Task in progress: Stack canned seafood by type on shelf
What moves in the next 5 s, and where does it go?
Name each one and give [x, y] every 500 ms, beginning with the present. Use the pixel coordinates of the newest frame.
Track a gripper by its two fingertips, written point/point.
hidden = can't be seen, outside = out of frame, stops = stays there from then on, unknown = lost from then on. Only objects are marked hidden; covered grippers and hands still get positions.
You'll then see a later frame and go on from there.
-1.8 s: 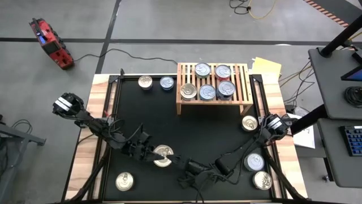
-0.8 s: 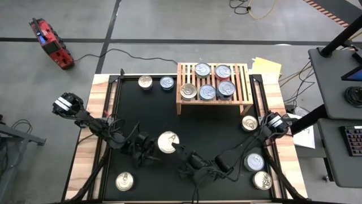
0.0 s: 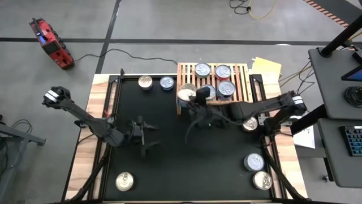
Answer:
gold-lidded tuna can: [186, 98] [187, 86] stops
left gripper: [159, 129]/[159, 142] [154, 118]/[157, 131] stops
right gripper: [189, 97]/[188, 104] [188, 84]/[186, 92] [189, 85]/[187, 92] [189, 85]/[187, 93] [189, 85]/[187, 93] [189, 86]/[187, 93] [189, 86]/[187, 93] [189, 85]/[187, 92] [189, 85]/[187, 93] stops

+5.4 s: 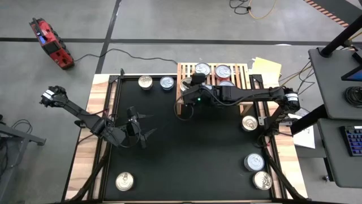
right gripper: [191, 81]/[186, 93] [193, 87]/[187, 98] [207, 113]/[202, 125] [220, 132]/[216, 146] [233, 129]/[226, 143] [238, 126]/[232, 140] [240, 124]/[236, 138] [243, 121]/[243, 136] [245, 120]/[248, 134] [247, 121]/[249, 131] [244, 126]/[247, 134]

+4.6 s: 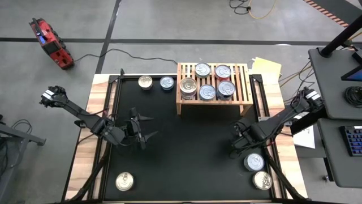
gold-lidded tuna can: hidden hidden hidden [203, 144] [188, 148] [181, 150] [175, 152] [174, 152] [171, 148] [168, 145] [167, 144]
left gripper: [154, 118]/[158, 131] [154, 118]/[158, 131] [155, 118]/[158, 131] [157, 122]/[159, 136] [166, 141]/[165, 155] [172, 144]/[170, 158] [171, 144]/[169, 158] [172, 146]/[169, 157] [170, 143]/[168, 152] [167, 141]/[165, 146] [165, 142]/[164, 143]
right gripper: [247, 121]/[249, 130] [243, 127]/[246, 135] [240, 127]/[243, 136] [206, 139]/[205, 148] [191, 143]/[190, 153] [184, 145]/[184, 155] [179, 147]/[178, 157] [179, 147]/[177, 159] [184, 141]/[182, 157] [183, 138]/[182, 154] [175, 138]/[176, 150]

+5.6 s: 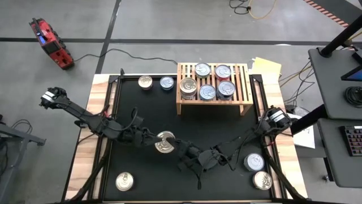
gold-lidded tuna can: [165, 142] [166, 138] [176, 114] [188, 88] [188, 81] stops
left gripper: [163, 143]/[162, 139] [161, 137]/[161, 142] [158, 129]/[155, 141] [157, 126]/[154, 141] stops
right gripper: [166, 139]/[169, 146] [168, 137]/[170, 141] [180, 112]/[180, 118] [190, 86]/[189, 93] [190, 78]/[188, 86] [189, 78]/[187, 86] [189, 79]/[187, 86] [189, 79]/[187, 87] [189, 79]/[187, 87] [189, 77]/[186, 87] [189, 74]/[185, 88]

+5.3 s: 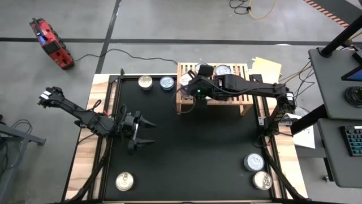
blue can with silver lid: [255, 162] [255, 162] [255, 162] [255, 162] [255, 162] [255, 162] hidden hidden [229, 156] [227, 155] [225, 155]
left gripper: [158, 126]/[156, 142] [158, 126]/[156, 141] [160, 133]/[158, 148] [167, 139]/[164, 154] [168, 140]/[167, 154] stops
right gripper: [189, 73]/[184, 88] [191, 75]/[185, 90] [195, 103]/[190, 117] [207, 148]/[206, 163] [229, 150]/[227, 165] [243, 152]/[240, 167] [239, 154]/[235, 167] [236, 155]/[232, 166] [234, 155]/[225, 164] [240, 162]/[227, 169] [232, 151]/[223, 162]

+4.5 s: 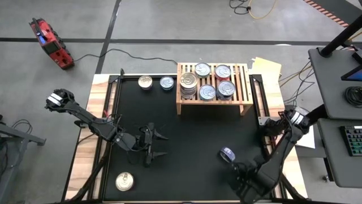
blue can with silver lid: [227, 155] [225, 155] [225, 155] [225, 155] [218, 154] [205, 152] [196, 155] [192, 157] [189, 158] stops
left gripper: [169, 139]/[168, 153] [169, 139]/[168, 153] [169, 139]/[168, 153] [169, 139]/[168, 153] [169, 139]/[168, 153] [170, 143]/[168, 156] [173, 149]/[169, 164] [179, 151]/[177, 165] [184, 152]/[182, 166] [187, 152]/[185, 164] [187, 153]/[185, 163]
right gripper: [240, 162]/[227, 169] [232, 151]/[223, 162] [230, 150]/[222, 161] [228, 151]/[223, 160] [221, 150]/[218, 158] [209, 148]/[206, 157] [200, 150]/[199, 158] [197, 151]/[196, 161] [195, 152]/[194, 162] [194, 152]/[194, 163] [193, 150]/[192, 164]

